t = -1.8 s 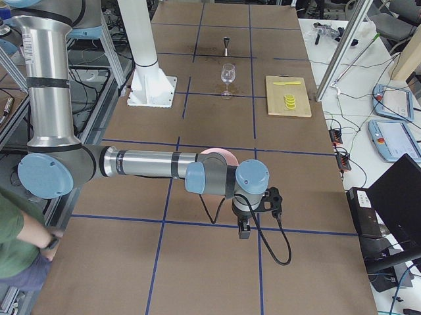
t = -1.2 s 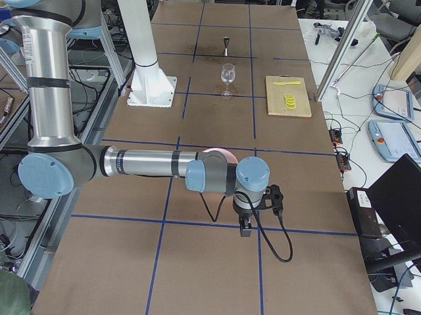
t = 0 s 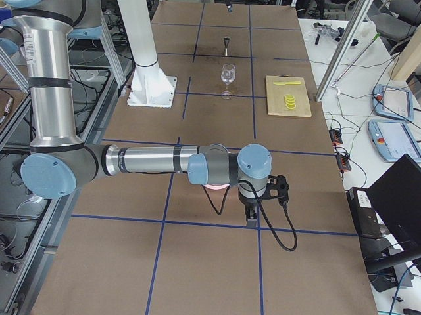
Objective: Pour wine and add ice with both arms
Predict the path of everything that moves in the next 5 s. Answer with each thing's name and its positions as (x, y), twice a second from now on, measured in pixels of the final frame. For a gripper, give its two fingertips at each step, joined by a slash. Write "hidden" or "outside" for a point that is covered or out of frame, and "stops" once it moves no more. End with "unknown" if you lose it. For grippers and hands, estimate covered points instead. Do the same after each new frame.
robot's left gripper: (228, 10)/(228, 14) (216, 28)/(217, 32) (207, 36)/(209, 41) (211, 36)/(213, 42) (217, 42)/(219, 48) (220, 42)/(221, 48) (221, 43)/(223, 49) (223, 44)/(225, 50) (225, 44)/(226, 49) (225, 44)/(227, 49) (227, 47)/(228, 49)
robot's right gripper: (248, 197)/(250, 222) (250, 194)/(252, 218) (250, 193)/(252, 217) (250, 190)/(252, 214) (250, 188)/(252, 212) stops

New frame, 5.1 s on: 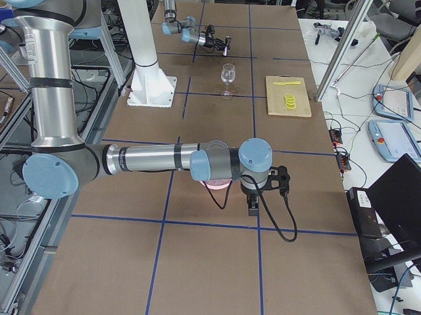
steel jigger: (227, 46) (230, 41) (233, 36) (236, 34) (239, 31) (242, 29) (241, 33) (240, 37) (235, 44) (231, 50) (229, 54)
robot's left gripper: (227, 47)/(228, 49) (230, 42)/(231, 44) (234, 36)/(235, 37) (240, 29)/(241, 30) (243, 27)/(243, 29) (244, 30)/(244, 32) (244, 35)/(244, 37) (242, 40)/(241, 42) (236, 49)/(235, 51) (233, 53)/(232, 56) (232, 57)/(230, 60)
robot's right gripper: (250, 186)/(252, 210) (250, 186)/(251, 209) (250, 184)/(251, 208) (249, 184)/(250, 208) (251, 180)/(251, 204) (251, 158)/(249, 180) (240, 143)/(238, 162) (232, 139)/(229, 157) (227, 141)/(223, 158) (224, 143)/(221, 161) (224, 144)/(220, 161)

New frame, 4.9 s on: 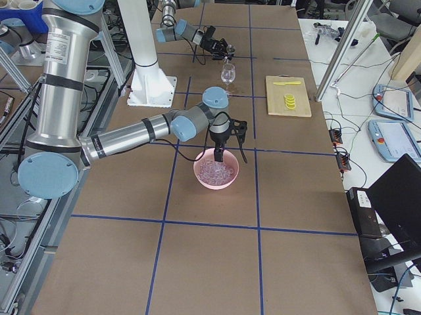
steel jigger: (229, 54) (230, 53) (230, 52) (228, 52) (228, 52) (227, 52) (227, 52) (227, 51) (227, 51) (228, 48) (229, 43)
robot's left gripper: (232, 57)/(230, 59) (232, 55)/(231, 59) (234, 52)/(233, 56) (234, 50)/(233, 54) (232, 51)/(231, 55) (232, 51)/(231, 54) (233, 50)/(232, 53) (233, 50)/(232, 53) (232, 50)/(231, 53) (233, 50)/(232, 54) (233, 43)/(232, 47)

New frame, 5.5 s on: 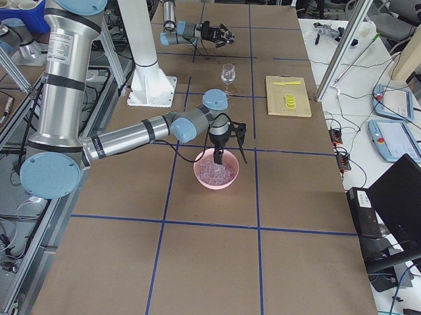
steel jigger: (230, 37) (229, 34) (229, 30) (229, 21) (230, 12) (230, 12) (230, 11) (230, 11) (230, 12) (230, 12) (229, 15)
clear ice cube: (215, 173) (215, 173) (215, 173) (215, 173) (215, 173) (215, 173) (215, 173) (216, 170) (216, 167) (216, 164) (218, 160)
robot's left gripper: (233, 38)/(232, 41) (233, 33)/(232, 36) (232, 31)/(232, 35) (233, 20)/(233, 24) (233, 13)/(233, 16) (233, 12)/(233, 16) (233, 12)/(232, 15) (233, 12)/(232, 15) (233, 11)/(232, 14) (232, 11)/(232, 14) (232, 16)/(231, 18)
robot's right gripper: (222, 146)/(220, 163) (223, 148)/(221, 165) (224, 151)/(222, 168) (223, 153)/(221, 169) (218, 156)/(217, 172) (216, 161)/(215, 176) (216, 163)/(215, 174) (216, 166)/(216, 170) (217, 161)/(217, 166) stops

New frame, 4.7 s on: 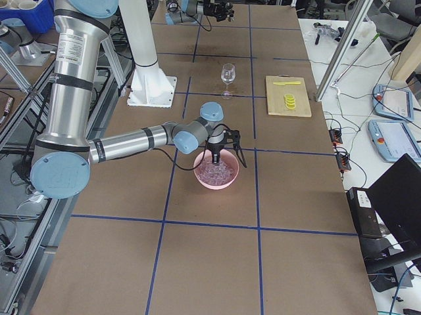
steel jigger: (230, 12) (229, 17) (227, 21) (228, 26) (229, 30) (230, 34) (230, 37) (231, 39) (230, 41) (229, 44) (229, 45)
clear ice cube: (216, 163) (218, 158) (220, 152) (221, 146) (220, 140) (220, 135) (220, 131) (220, 129) (221, 125) (223, 119) (224, 114)
robot's left gripper: (232, 13)/(231, 16) (231, 17)/(231, 19) (229, 24)/(228, 25) (229, 30)/(228, 30) (230, 31)/(230, 32) (231, 33)/(231, 34) (232, 38)/(232, 40) (232, 40)/(232, 41) (232, 42)/(232, 44) (231, 45)/(231, 46) (230, 47)/(230, 49)
robot's right gripper: (217, 160)/(217, 164) (217, 158)/(217, 162) (222, 148)/(222, 153) (222, 143)/(222, 148) (222, 137)/(222, 142) (222, 129)/(222, 134) (223, 125)/(222, 130) (223, 123)/(223, 129) (225, 118)/(224, 123) (227, 112)/(227, 117) (229, 107)/(229, 113)

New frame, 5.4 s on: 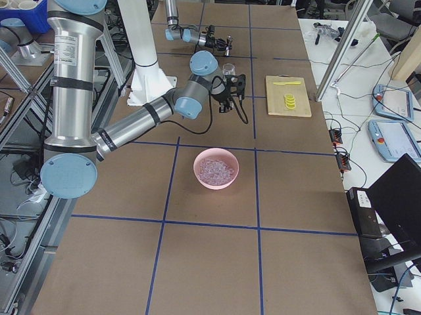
clear ice cube: (225, 111) (225, 109) (226, 107) (226, 106) (226, 104) (226, 98) (227, 85) (226, 73) (226, 65) stops
robot's left gripper: (229, 47)/(229, 49) (229, 47)/(229, 49) (229, 46)/(229, 50) (227, 45)/(227, 52) (226, 44)/(225, 51) (223, 44)/(222, 51) (219, 41)/(217, 48) (212, 40)/(210, 46) (208, 36)/(205, 43) (209, 31)/(206, 37) (210, 28)/(207, 35)
robot's right gripper: (231, 103)/(230, 109) (231, 101)/(230, 106) (231, 99)/(230, 105) (231, 97)/(230, 103) (231, 96)/(230, 102) (232, 89)/(232, 95) (231, 75)/(231, 81) (231, 65)/(231, 70) (227, 58)/(226, 63) (227, 59)/(227, 64) (230, 61)/(229, 65)

